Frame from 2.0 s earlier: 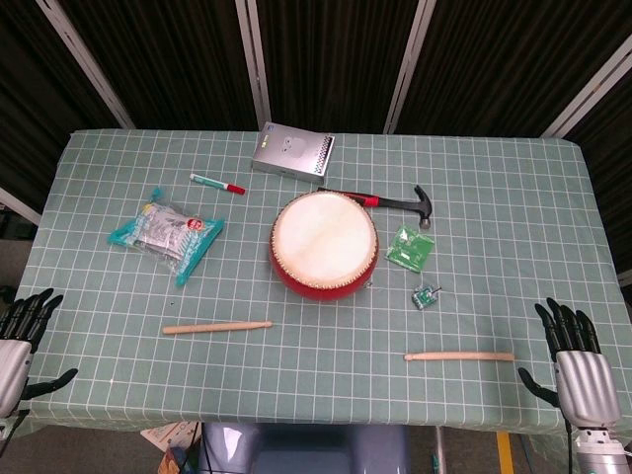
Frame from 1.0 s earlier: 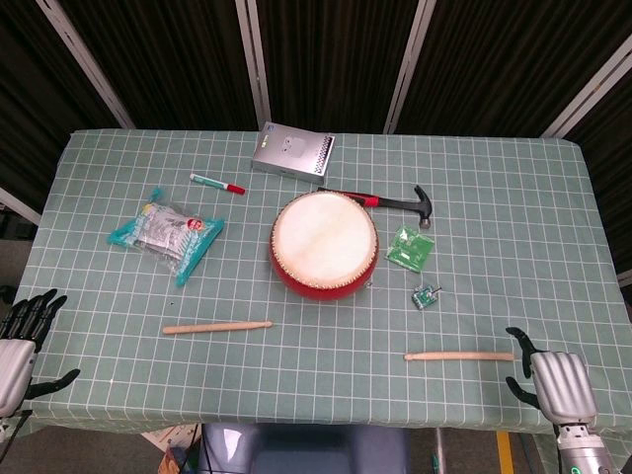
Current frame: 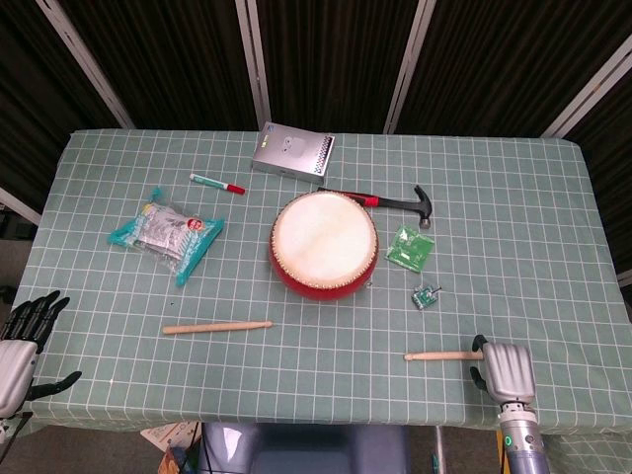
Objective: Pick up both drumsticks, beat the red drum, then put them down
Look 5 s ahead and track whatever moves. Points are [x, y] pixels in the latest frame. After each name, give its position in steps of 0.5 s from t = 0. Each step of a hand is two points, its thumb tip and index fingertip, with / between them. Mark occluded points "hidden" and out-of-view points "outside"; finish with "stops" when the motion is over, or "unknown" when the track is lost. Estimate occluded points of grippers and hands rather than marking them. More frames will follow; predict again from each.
wooden drumstick: [459, 356] [459, 356] [459, 356] [458, 356] [454, 351] [460, 333] [471, 321] [477, 316] stops
left robot hand: [80, 373]/[68, 298] [81, 373]/[69, 299] [81, 373]/[69, 299] [82, 373]/[70, 298] [82, 373]/[70, 298] [83, 375]/[72, 300] [99, 367]/[95, 298] [136, 347]/[136, 313] [172, 337]/[173, 322] [185, 335]/[187, 316] [188, 335]/[190, 318]
right robot hand: [472, 368]/[475, 349] [476, 364]/[478, 345] [479, 362]/[481, 348] [482, 361]/[483, 349] [479, 360]/[481, 349] [487, 348]/[492, 336] [498, 338]/[503, 326] [504, 335]/[509, 323] [504, 337]/[509, 325] stops

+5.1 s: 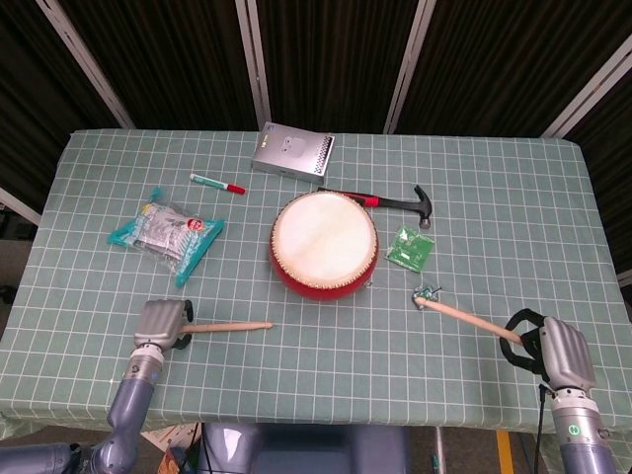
wooden drumstick: [218, 327] [218, 327] [207, 310] [191, 274] [189, 232] [186, 213] [176, 210] [171, 201] [167, 199] [159, 193] [157, 195]
wooden drumstick: [476, 321] [476, 321] [475, 322] [467, 309] [448, 273] [431, 246] [411, 236] [376, 226] [362, 207] [359, 229] [357, 242]
left robot hand: [189, 335]/[191, 319] [191, 332]/[192, 321] [176, 315]/[177, 304] [157, 281]/[157, 269] [157, 241]/[156, 229] [154, 224]/[153, 212] [146, 223]/[144, 211] [140, 216]/[138, 204] [137, 214]/[135, 202] [130, 210]/[128, 197] [128, 211]/[126, 198]
right robot hand: [503, 339]/[508, 328] [503, 339]/[508, 328] [501, 340]/[506, 329] [493, 326]/[498, 315] [476, 289]/[480, 277] [458, 262]/[463, 251] [438, 252]/[443, 241] [405, 242]/[409, 231] [390, 227]/[395, 215] [390, 237]/[391, 222] [389, 242]/[388, 225]

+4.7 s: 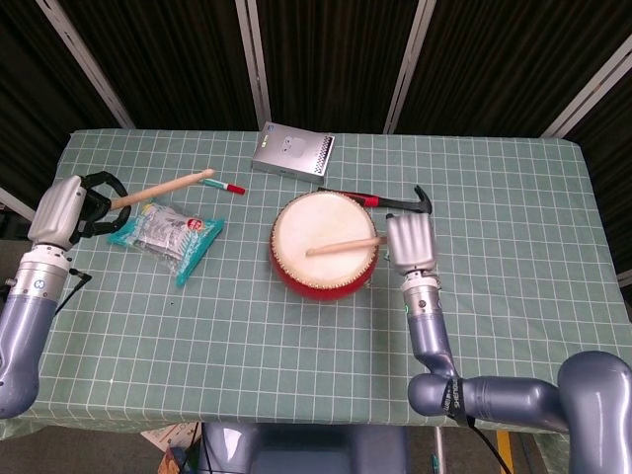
wooden drumstick: [156, 191] [158, 198] [174, 205] [218, 210] [260, 198] [289, 199] [270, 227] [276, 205] [237, 196] [187, 203] [168, 200]
wooden drumstick: [358, 244] [355, 240] [400, 215] [436, 205] [464, 198] [478, 199] [484, 203] [481, 201] [456, 203] [423, 207] [388, 231]
left robot hand: [126, 208]/[124, 196] [128, 212]/[126, 200] [140, 217]/[138, 205] [182, 217]/[182, 205] [224, 204]/[224, 192] [252, 202]/[253, 191] [235, 232]/[237, 218] [238, 211]/[239, 198] [203, 205]/[203, 193] [160, 216]/[159, 204] [143, 215]/[142, 203]
right robot hand: [392, 246]/[391, 228] [387, 240]/[385, 222] [433, 231]/[437, 219] [466, 223]/[472, 212] [491, 217]/[497, 207] [505, 219]/[512, 208] [510, 223]/[517, 213] [507, 222]/[514, 211] [483, 220]/[489, 210] [452, 223]/[457, 211] [419, 242]/[422, 227]

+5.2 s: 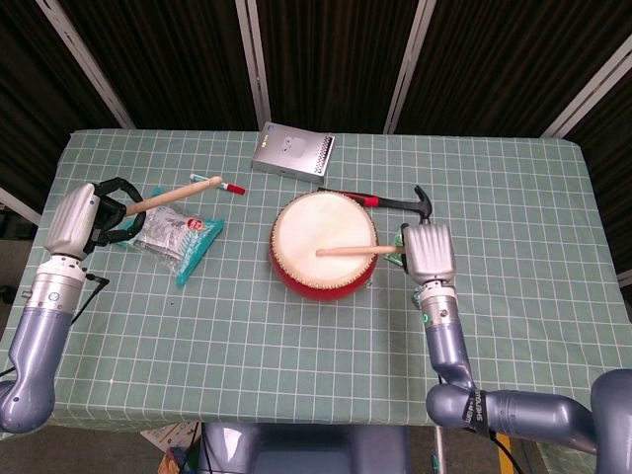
wooden drumstick: [165, 199] [164, 198] [197, 206] [243, 206] [268, 208] [257, 228] [248, 229] [206, 270] [185, 316] [192, 328] [197, 330]
wooden drumstick: [371, 250] [372, 238] [421, 214] [448, 208] [473, 203] [486, 209] [482, 220] [480, 260] [487, 314] [496, 338] [508, 351]
left robot hand: [141, 213]/[139, 201] [139, 213]/[137, 200] [167, 217]/[165, 204] [210, 214]/[210, 201] [234, 214]/[234, 202] [223, 234]/[226, 219] [214, 233]/[215, 219] [174, 274]/[175, 261] [155, 318]/[156, 307] [163, 331]/[164, 319] [171, 339]/[174, 318]
right robot hand: [404, 257]/[405, 240] [409, 241]/[408, 223] [453, 229]/[458, 217] [477, 224]/[482, 212] [500, 220]/[507, 209] [513, 227]/[519, 216] [511, 237]/[517, 225] [509, 274]/[514, 262] [518, 324]/[521, 312] [524, 346]/[526, 334] [519, 356]/[519, 344]

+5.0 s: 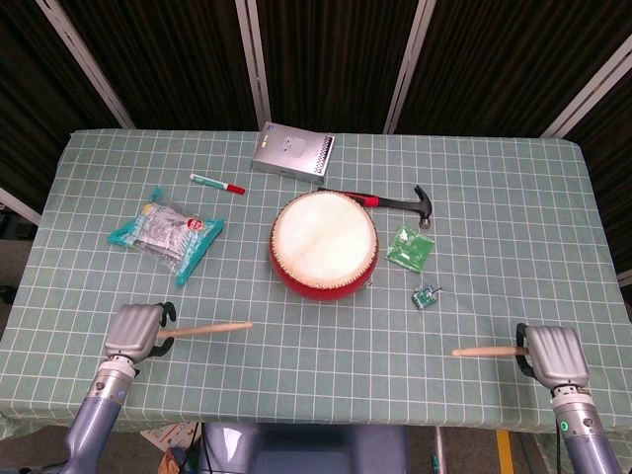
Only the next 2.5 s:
wooden drumstick: [197, 330] [208, 344] stops
wooden drumstick: [508, 351] [506, 351] [482, 356] [470, 355] stops
left robot hand: [171, 339]/[174, 318] [174, 346]/[178, 315] [173, 346]/[178, 302] [161, 348]/[163, 284] [105, 354]/[99, 281] [73, 364]/[58, 291]
right robot hand: [519, 356]/[519, 344] [519, 355]/[516, 342] [517, 363]/[513, 313] [524, 359]/[526, 294] [546, 356]/[561, 289] [549, 369]/[565, 303]

